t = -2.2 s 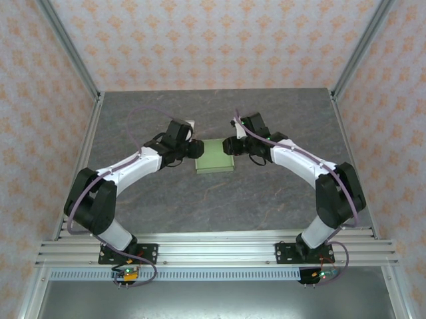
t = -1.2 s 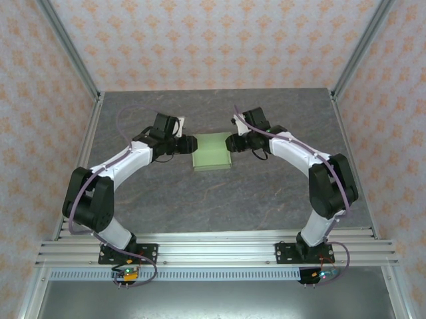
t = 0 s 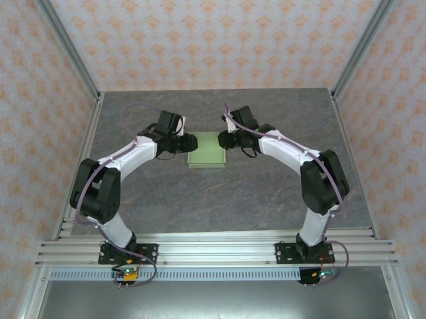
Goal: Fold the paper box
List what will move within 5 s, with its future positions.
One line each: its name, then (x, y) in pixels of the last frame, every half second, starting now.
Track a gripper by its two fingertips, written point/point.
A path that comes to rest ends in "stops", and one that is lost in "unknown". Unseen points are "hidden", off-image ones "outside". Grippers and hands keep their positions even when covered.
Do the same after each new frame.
robot's left gripper: (188, 146)/(196, 145) (189, 151)/(196, 149) (183, 157)/(195, 155) (169, 131)/(184, 125) (183, 135)/(193, 129) (186, 151)/(194, 147) (187, 154)/(195, 151) (186, 157)/(194, 155) (186, 158)/(194, 156) (187, 158)/(194, 156) (191, 157)/(196, 156)
robot's right gripper: (220, 140)/(224, 139) (224, 150)/(226, 149) (223, 147)/(232, 145) (235, 122)/(249, 129) (227, 135)/(233, 145) (227, 140)/(231, 146) (232, 139)/(243, 144) (230, 153)/(241, 156) (226, 151)/(238, 154) (226, 153)/(238, 156) (225, 158)/(237, 161)

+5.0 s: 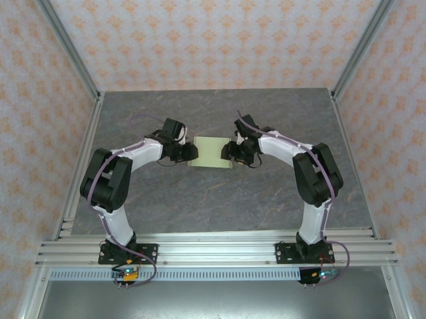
light green paper box: (212, 152) (214, 150) (214, 150) (212, 147) (210, 146) (210, 145) (208, 145) (210, 149) (215, 154) (218, 156) (221, 156)
robot's left gripper: (191, 157)/(196, 156) (194, 155)/(198, 154) (194, 155)/(198, 154) (192, 155)/(195, 153) (192, 154)/(194, 153) (191, 154)/(193, 153) (182, 155)/(191, 150) (192, 150)/(205, 161) (204, 150)/(213, 168) (207, 153)/(210, 165) (210, 154)/(212, 163)
robot's right gripper: (225, 158)/(237, 161) (225, 146)/(234, 154) (224, 146)/(234, 155) (223, 143)/(231, 154) (222, 141)/(230, 152) (221, 141)/(228, 151) (219, 141)/(223, 149) (224, 143)/(228, 153) (229, 150)/(233, 159) (231, 151)/(234, 160) (239, 144)/(244, 159)

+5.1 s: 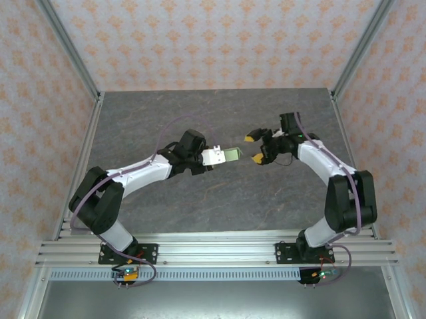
light green paper box: (222, 156) (218, 164) (217, 167) (216, 166) (214, 166) (214, 165) (219, 156) (222, 149) (221, 152) (222, 152) (224, 153)
robot's left gripper: (210, 155)/(212, 164) (206, 161)/(206, 170) (208, 163)/(209, 173) (207, 161)/(208, 172) (207, 161)/(211, 171) (198, 148)/(210, 161) (187, 149)/(199, 154) (186, 134)/(200, 138) (195, 125)/(207, 129) (201, 130)/(210, 135) (208, 132)/(211, 135)
robot's right gripper: (246, 141)/(252, 156) (249, 154)/(260, 154) (236, 160)/(241, 158) (235, 154)/(235, 154) (235, 154)/(235, 154) (236, 156)/(236, 156) (239, 155)/(239, 155) (240, 154)/(241, 154) (236, 150)/(244, 151) (241, 152)/(248, 154) (239, 155)/(245, 157)

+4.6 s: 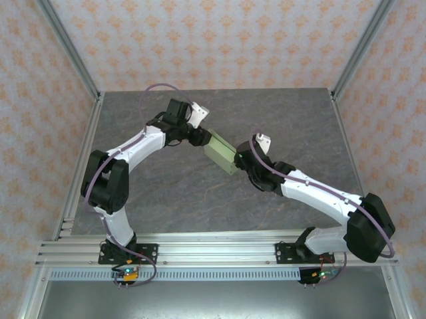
robot's left gripper: (202, 131)/(210, 136) (210, 133)/(212, 135) (210, 136)/(210, 136) (208, 138)/(208, 138) (208, 139)/(208, 139) (205, 141)/(206, 141) (204, 144)/(204, 144) (204, 144)/(204, 144) (204, 145)/(205, 145) (204, 149)/(204, 149) (204, 148)/(204, 148)
robot's right gripper: (241, 152)/(247, 155) (239, 155)/(244, 157) (240, 155)/(241, 155) (241, 153)/(242, 153) (241, 152)/(242, 153) (240, 152)/(241, 152) (242, 151)/(242, 151) (240, 145)/(241, 146) (242, 149)/(242, 149) (240, 150)/(252, 156) (237, 144)/(243, 160)

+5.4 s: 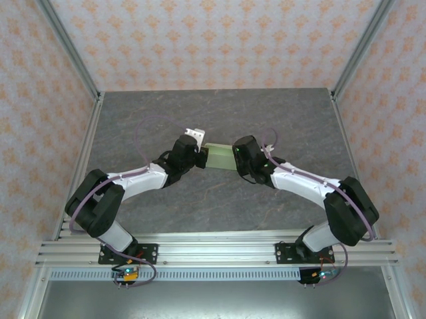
robot's left gripper: (204, 149)/(206, 149) (203, 146)/(215, 152) (202, 149)/(213, 151) (201, 148)/(212, 151) (201, 148)/(211, 150) (200, 147)/(211, 150) (199, 153)/(210, 156) (184, 158)/(199, 163) (142, 141)/(170, 145) (126, 159)/(151, 160) (134, 149)/(156, 150)
robot's right gripper: (237, 148)/(239, 158) (239, 150)/(241, 156) (239, 149)/(241, 156) (251, 136)/(254, 149) (247, 147)/(251, 159) (246, 149)/(250, 162) (250, 138)/(256, 154) (243, 122)/(264, 125) (296, 135)/(322, 144) (294, 155)/(318, 163) (295, 148)/(317, 155)

